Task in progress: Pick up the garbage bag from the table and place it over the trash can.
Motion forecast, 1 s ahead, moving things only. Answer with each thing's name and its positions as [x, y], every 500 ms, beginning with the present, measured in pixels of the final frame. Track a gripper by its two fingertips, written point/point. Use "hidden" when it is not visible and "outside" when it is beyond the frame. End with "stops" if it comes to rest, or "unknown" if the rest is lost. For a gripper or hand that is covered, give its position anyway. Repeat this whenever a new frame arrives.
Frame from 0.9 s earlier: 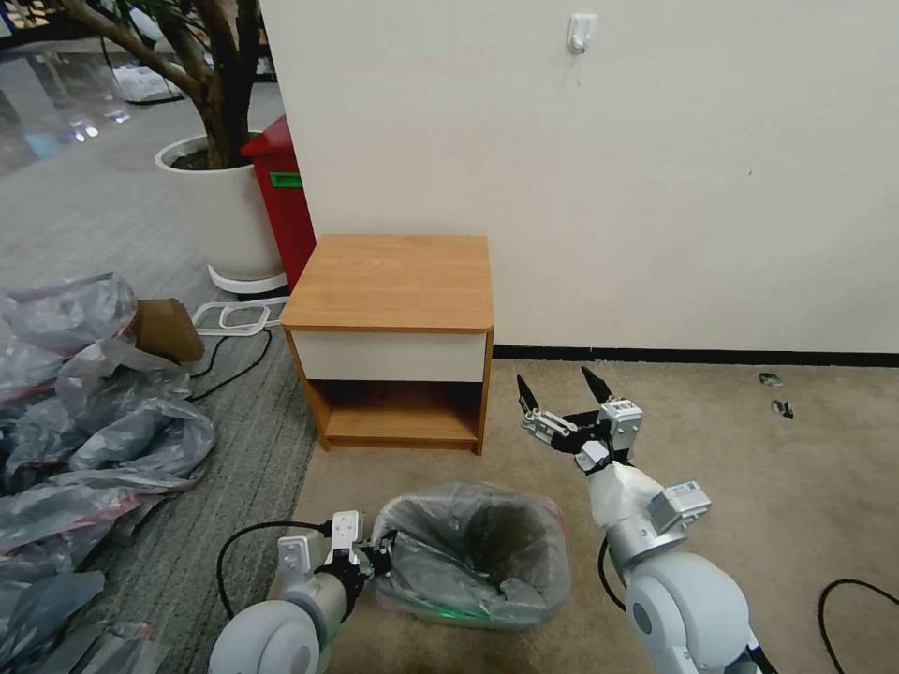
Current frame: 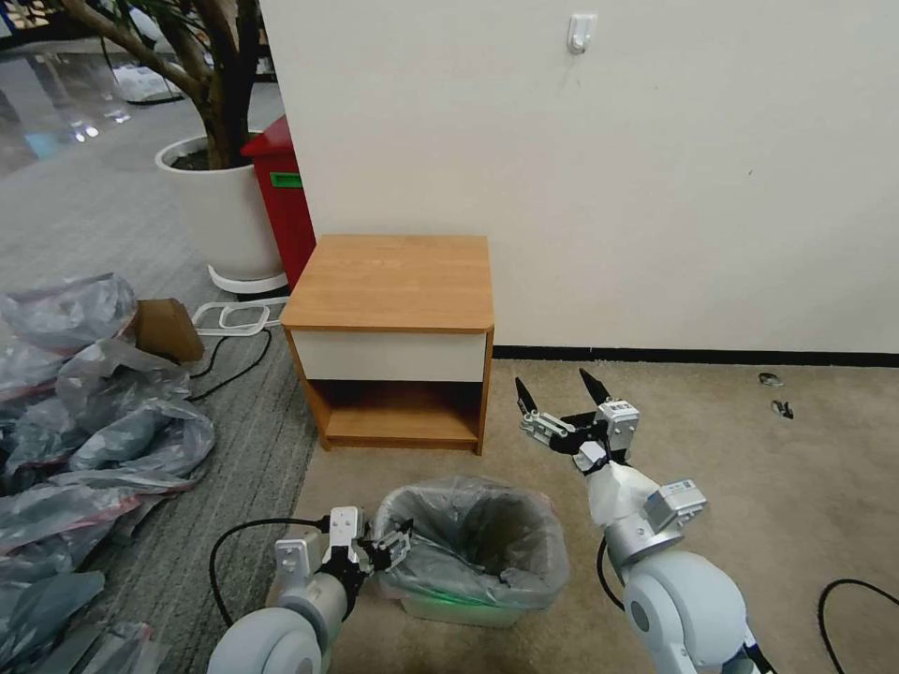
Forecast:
robot's left gripper: [372, 529]/[413, 526] [322, 449]/[384, 453] [262, 445]/[330, 449]
robot's right gripper: [582, 372]/[520, 380] [610, 393]/[546, 399] [634, 445]/[569, 447]

